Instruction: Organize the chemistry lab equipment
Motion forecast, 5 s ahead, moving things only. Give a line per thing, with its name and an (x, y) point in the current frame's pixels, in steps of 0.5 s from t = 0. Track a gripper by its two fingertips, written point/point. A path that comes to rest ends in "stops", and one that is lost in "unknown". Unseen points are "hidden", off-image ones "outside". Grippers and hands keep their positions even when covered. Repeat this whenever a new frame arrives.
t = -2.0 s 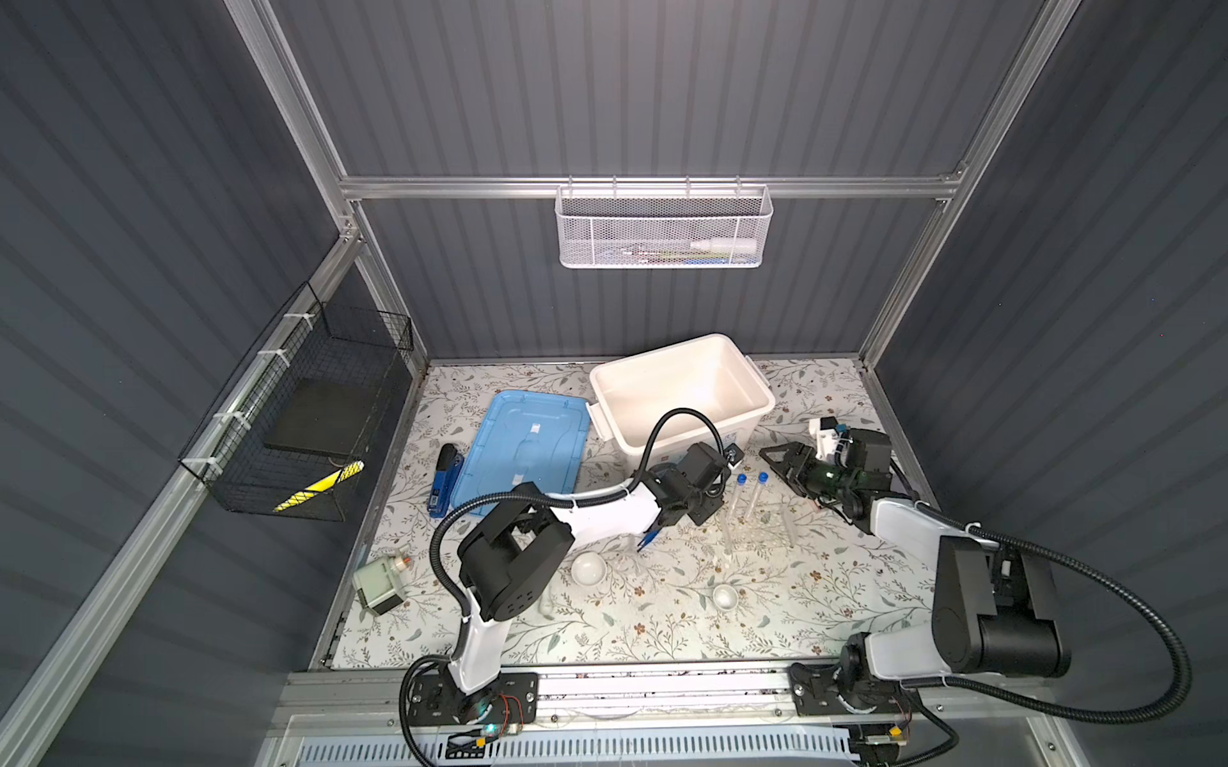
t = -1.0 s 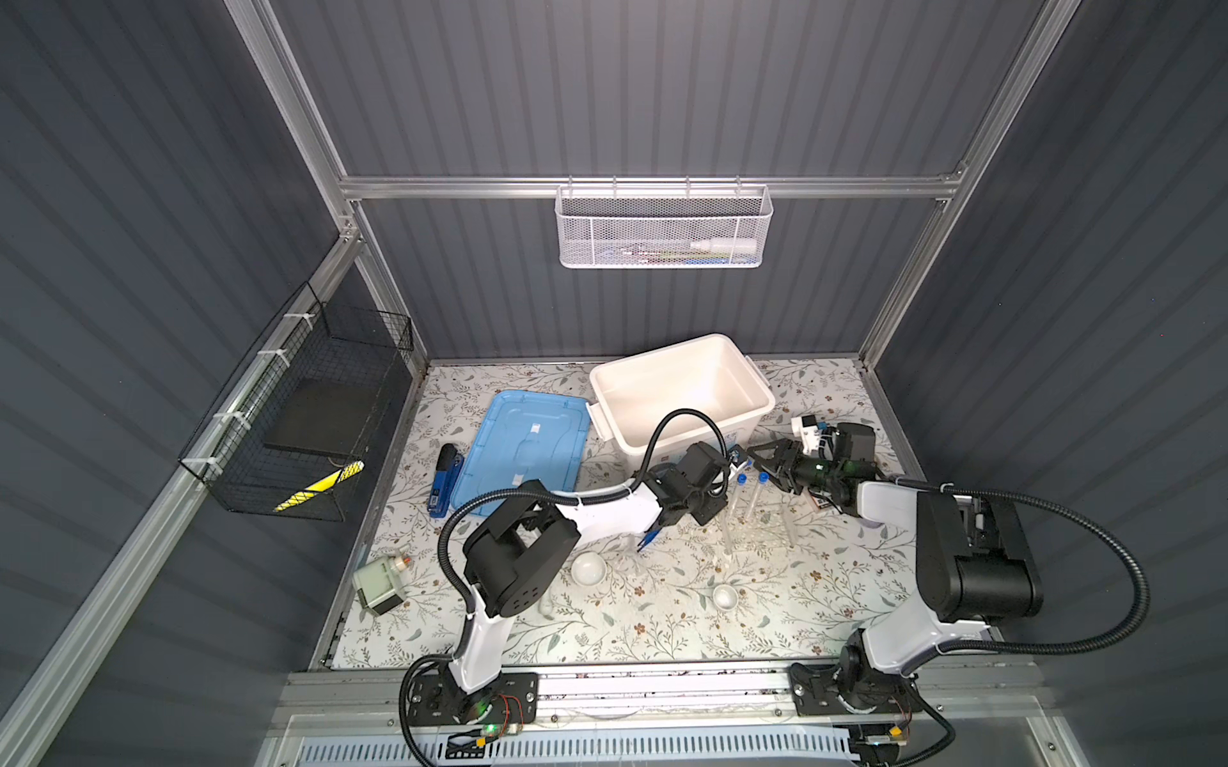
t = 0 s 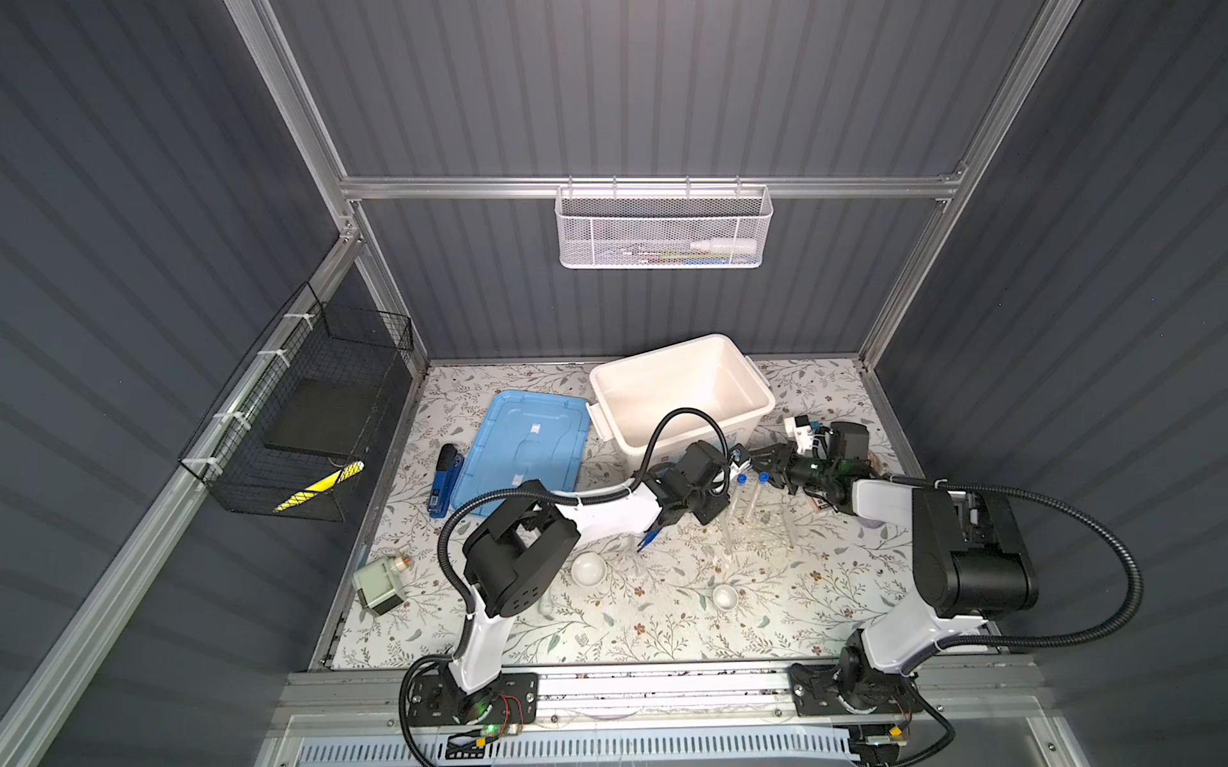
robot's left gripper: (716, 485)/(721, 490) (710, 478)/(724, 495) (693, 475)/(714, 498) (685, 478)/(708, 500) (684, 479)/(708, 501) (673, 481)/(703, 504) (665, 483)/(701, 508) stops
robot's right gripper: (743, 457)/(745, 462) (745, 454)/(747, 458) (761, 446)/(765, 450) (796, 440)/(801, 443) (828, 439)/(835, 442) (803, 458)/(811, 459) (796, 465)/(804, 466) (788, 468)/(797, 468) (780, 471)/(791, 471) stops

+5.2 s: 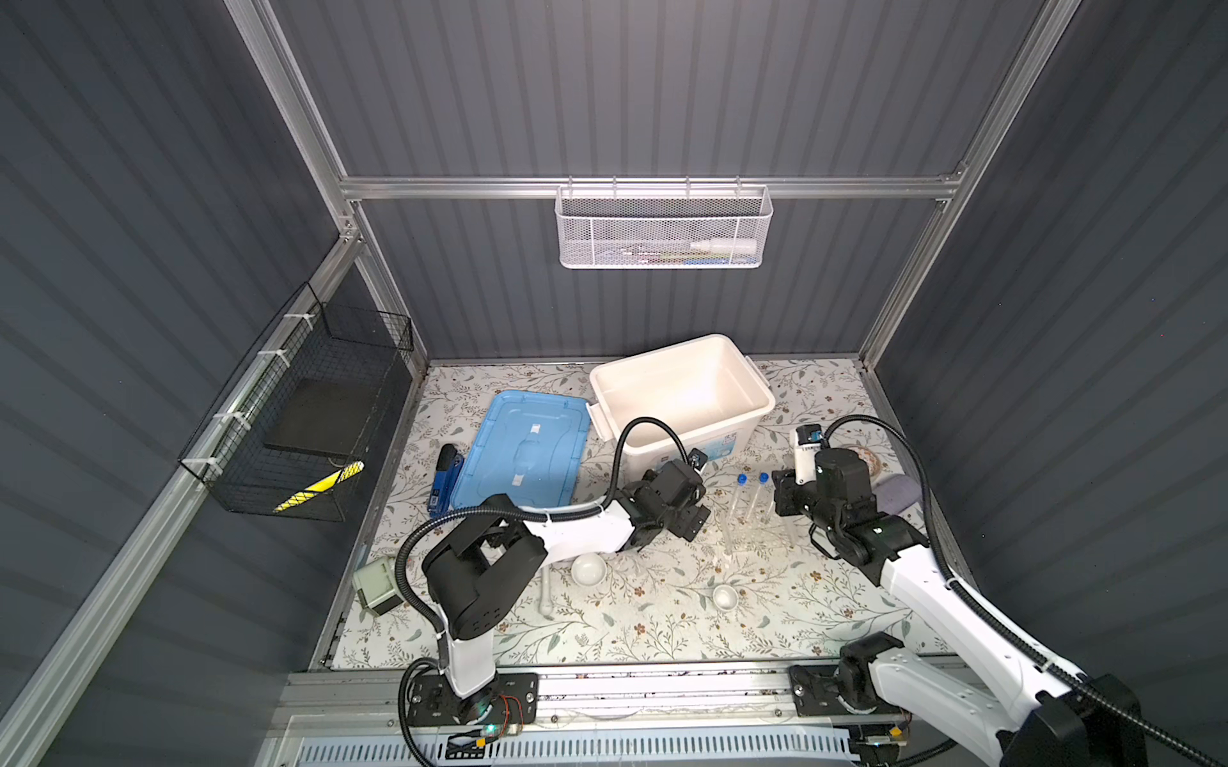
robot's left gripper: (663, 485)/(699, 510) (662, 485)/(699, 510) (662, 482)/(700, 507) (654, 472)/(697, 497) (610, 481)/(658, 495) (598, 500)/(644, 507) (603, 502)/(642, 506) (608, 501)/(643, 506) (611, 503)/(639, 507) stops
robot's right gripper: (772, 474)/(784, 473) (771, 473)/(787, 472) (772, 469)/(800, 468) (775, 464)/(813, 464) (783, 459)/(827, 460) stops

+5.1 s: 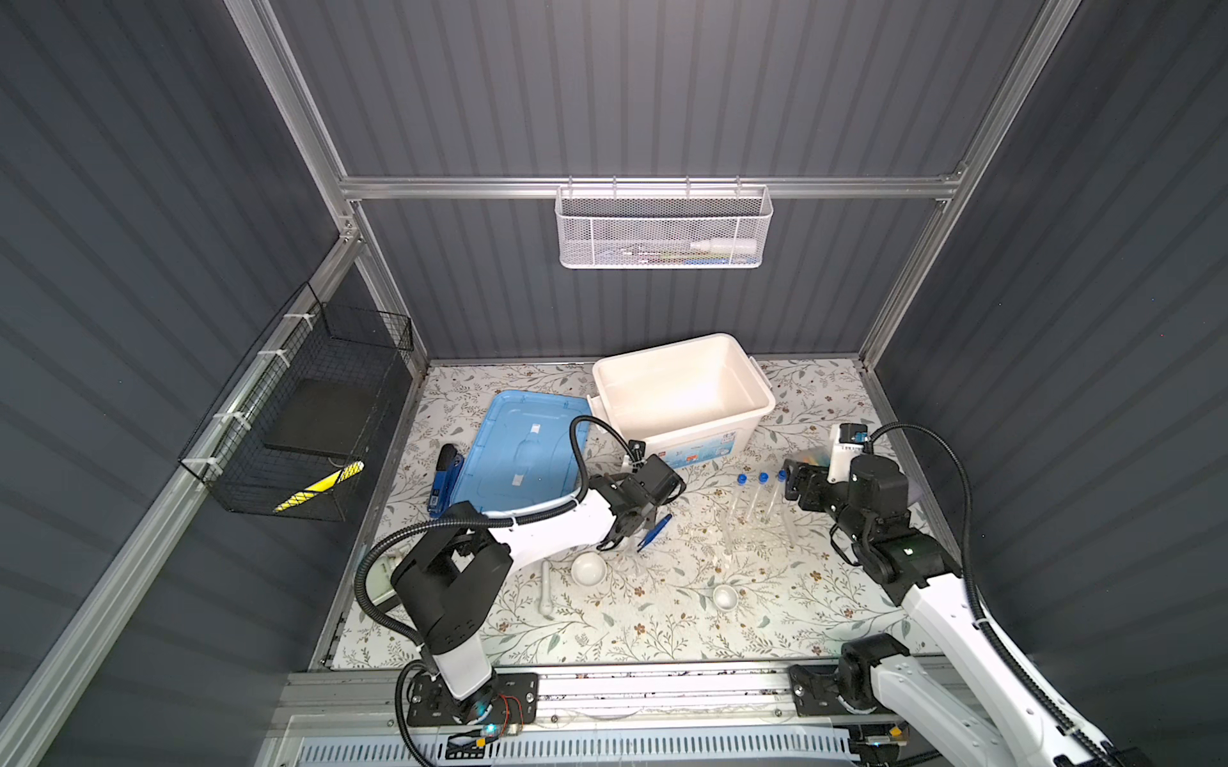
robot's left gripper: (619, 499)/(636, 501) (620, 499)/(635, 501) (621, 493)/(635, 495) (627, 487)/(642, 490) (633, 475)/(648, 479) (643, 445)/(660, 450) (646, 391)/(661, 396) (642, 376)/(656, 380) (649, 374)/(661, 377) (645, 373)/(656, 376) (646, 382)/(658, 386)
robot's right gripper: (787, 462)/(829, 467) (787, 462)/(830, 467) (786, 462)/(828, 467) (784, 445)/(826, 450) (787, 427)/(826, 433) (784, 427)/(822, 433) (784, 426)/(822, 433) (783, 426)/(820, 433) (772, 408)/(805, 415) (765, 399)/(796, 406) (764, 400)/(794, 406)

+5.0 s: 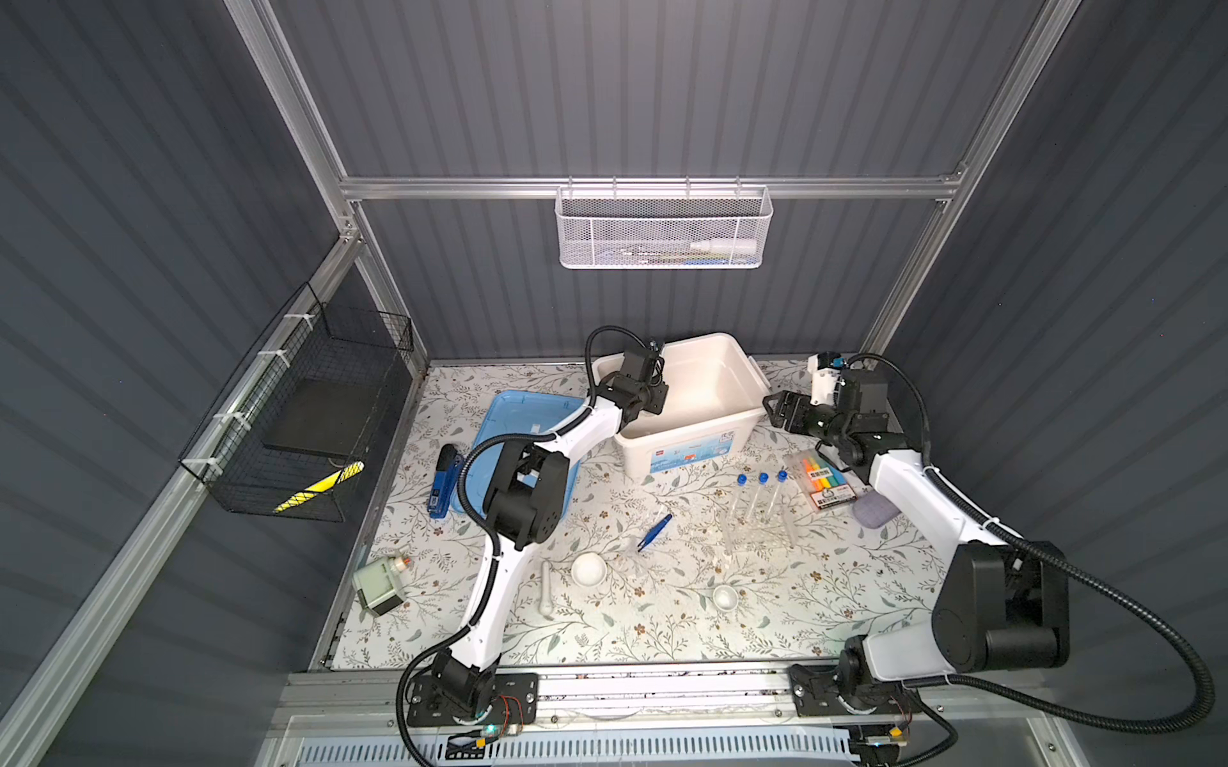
robot's left gripper: (646, 382)/(658, 386) (643, 384)/(663, 391) (636, 367)/(671, 379) (620, 352)/(664, 365) (605, 363)/(652, 374) (587, 386)/(634, 396) (570, 399)/(619, 407) (564, 412)/(613, 418) stops
robot's right gripper: (764, 400)/(794, 406) (769, 397)/(802, 402) (781, 409)/(816, 414) (793, 443)/(834, 451) (779, 510)/(830, 520) (735, 563)/(788, 565) (709, 592)/(757, 589) (703, 604)/(742, 598) (705, 608)/(738, 601) stops

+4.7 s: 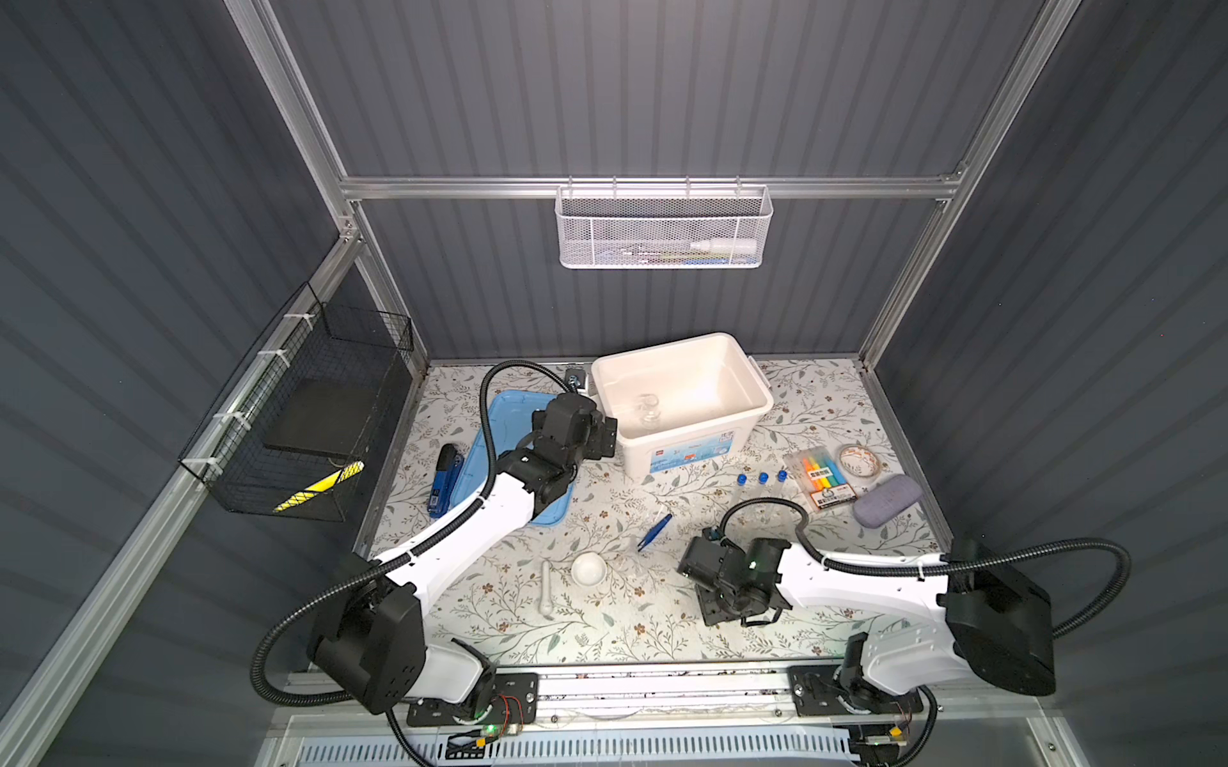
robot's right gripper: (705, 606)/(735, 599) (708, 604)/(731, 599) (700, 596)/(722, 590) (691, 581)/(713, 574) (656, 532)/(676, 523) (669, 456)/(689, 449) (701, 402)/(721, 397) (700, 394)/(717, 390) (694, 403)/(710, 400) (697, 414)/(713, 411) (700, 424)/(717, 422)

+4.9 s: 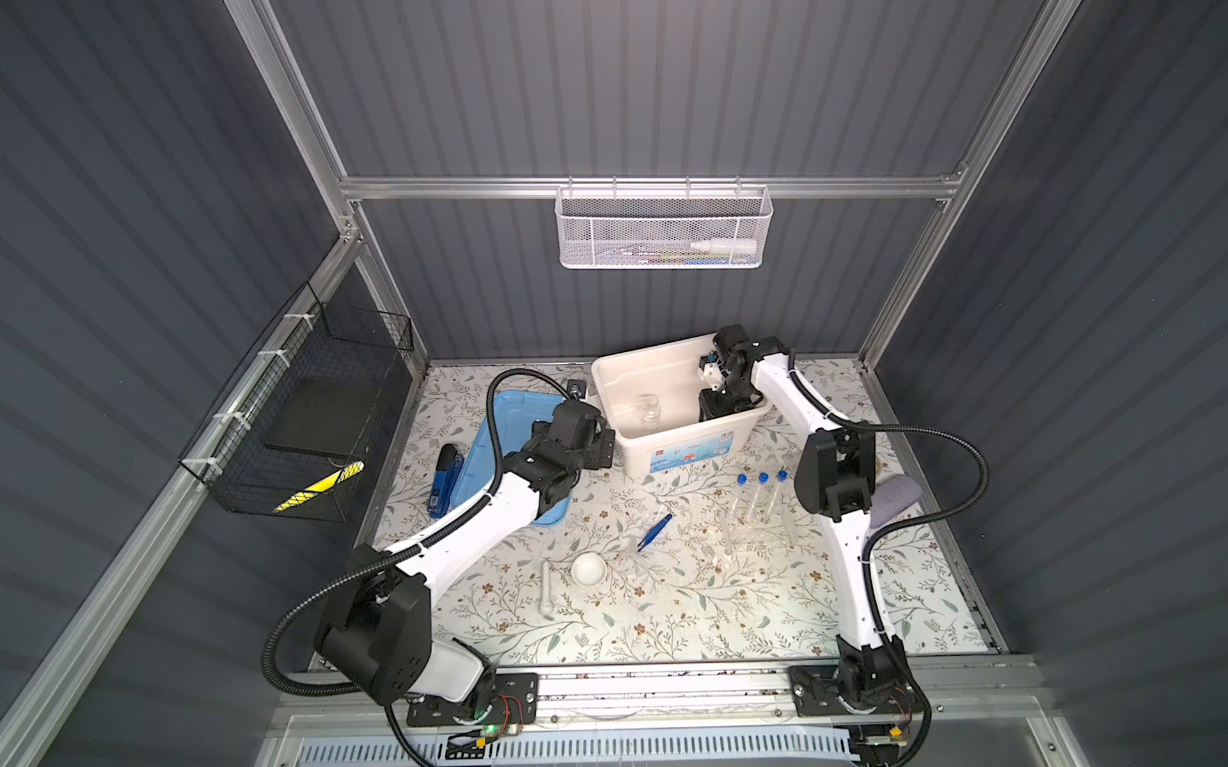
robot's left gripper: (555, 429)/(604, 435) (548, 439)/(598, 443) (568, 480)/(611, 491) (595, 527)/(626, 542) (611, 547)/(635, 562) (614, 553)/(632, 565) (613, 553)/(627, 562) (619, 550)/(627, 555) (620, 550)/(623, 551) (621, 542)/(623, 544) (621, 535)/(622, 536)
robot's right gripper: (700, 423)/(716, 421) (698, 430)/(723, 426) (699, 408)/(732, 403) (708, 390)/(744, 388) (720, 392)/(757, 392) (732, 389)/(770, 390) (736, 394)/(773, 396) (740, 397)/(780, 400) (744, 400)/(784, 403) (744, 402)/(783, 406) (735, 395)/(770, 400)

